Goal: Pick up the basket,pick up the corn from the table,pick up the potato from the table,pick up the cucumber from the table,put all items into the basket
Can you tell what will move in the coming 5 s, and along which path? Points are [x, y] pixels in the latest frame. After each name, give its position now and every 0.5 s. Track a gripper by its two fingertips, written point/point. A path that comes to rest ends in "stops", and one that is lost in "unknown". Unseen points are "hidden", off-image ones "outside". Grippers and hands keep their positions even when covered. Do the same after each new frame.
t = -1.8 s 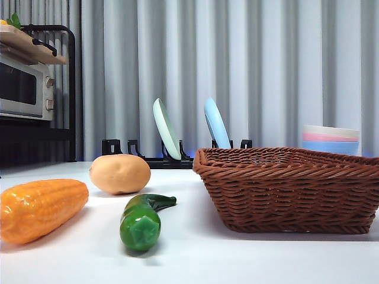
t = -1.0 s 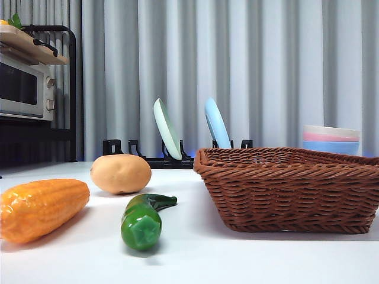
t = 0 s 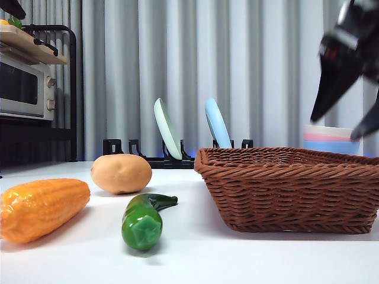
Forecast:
brown wicker basket: [291, 189] [295, 188] [303, 149] [304, 129] [304, 128] [243, 121] [206, 118] [205, 120] [219, 120] [243, 115] [259, 120]
tan potato: [120, 174] [120, 174] [120, 174] [120, 174] [117, 160] hidden [191, 85] [201, 93] [240, 96] [266, 96] [281, 98]
left gripper: [0, 32]/[24, 17] [2, 36]/[27, 21] [81, 98]/[112, 85] [106, 166]/[138, 169] [102, 163]/[131, 172] outside [167, 89]/[214, 101] [170, 95]/[231, 98] outside [0, 126]/[57, 122] [15, 190]/[78, 193]
right gripper: [313, 121]/[352, 138] [325, 174]/[335, 176] [335, 122]/[343, 125] [339, 102]/[347, 105] [338, 101]/[346, 104] [269, 103]/[277, 105] [243, 100]/[251, 102] [240, 101]/[249, 103] [259, 94]/[267, 97] [281, 90]/[289, 93] [294, 93]/[302, 96]

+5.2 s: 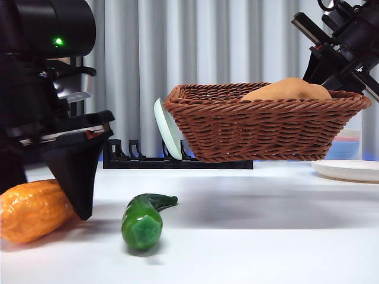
brown wicker basket: [265, 122] [261, 122] [218, 121] [210, 121] [217, 117] [246, 99] [268, 92] stops
tan potato: [286, 99] [283, 100] [250, 90] [246, 90] [251, 90] [272, 87] [291, 81] [291, 79] stops
orange-yellow corn cob: [42, 210] [36, 70] [116, 4] [164, 81] [185, 100] [221, 94] [241, 88] stops
green cucumber: [145, 220] [145, 220] [145, 220] [145, 220] [145, 220] [145, 220] [145, 220] [145, 220] [142, 219] [121, 203] [79, 143]
left gripper: [21, 213]/[86, 220] [3, 74]/[67, 79] outside [148, 79]/[196, 82] [159, 79]/[219, 59] outside [68, 116]/[151, 104] [98, 173]/[175, 159] [102, 218]/[167, 218] [93, 205]/[129, 212] [16, 152]/[41, 159]
right gripper: [298, 93]/[307, 96] [296, 93]/[304, 96] [257, 85]/[266, 88] [251, 85]/[259, 88] [257, 83]/[266, 86] [284, 77]/[293, 80] [306, 72]/[313, 75] stops

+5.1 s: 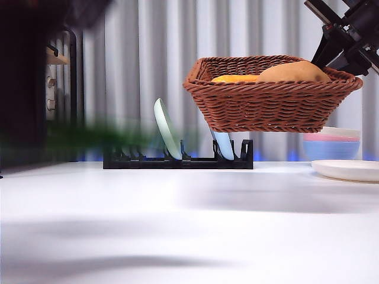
brown wicker basket: [270, 93] [255, 98] [208, 95] [187, 101] [193, 106] [208, 151] [227, 183] [239, 185] stops
tan potato: [294, 79] [279, 78] [243, 68] [226, 70] [230, 77] [239, 126] [253, 160] [264, 162] stops
orange-yellow corn cob: [243, 87] [224, 87] [169, 75] [148, 80] [158, 90] [178, 139] [197, 170] [207, 170] stops
green cucumber: [74, 136] hidden hidden [158, 59] hidden hidden hidden hidden hidden hidden hidden
left gripper: [6, 145]/[30, 153] outside outside [142, 61]/[162, 69] [119, 32]/[163, 30] outside outside outside outside [1, 28]/[44, 27] outside
right gripper: [307, 71]/[315, 74] [292, 70]/[300, 73] [251, 63]/[259, 66] [234, 65]/[242, 68] [237, 69]/[245, 72] [250, 121]/[259, 123] [267, 151]/[296, 161] [287, 103]/[331, 121] [316, 29]/[338, 41] [348, 24]/[351, 25] outside

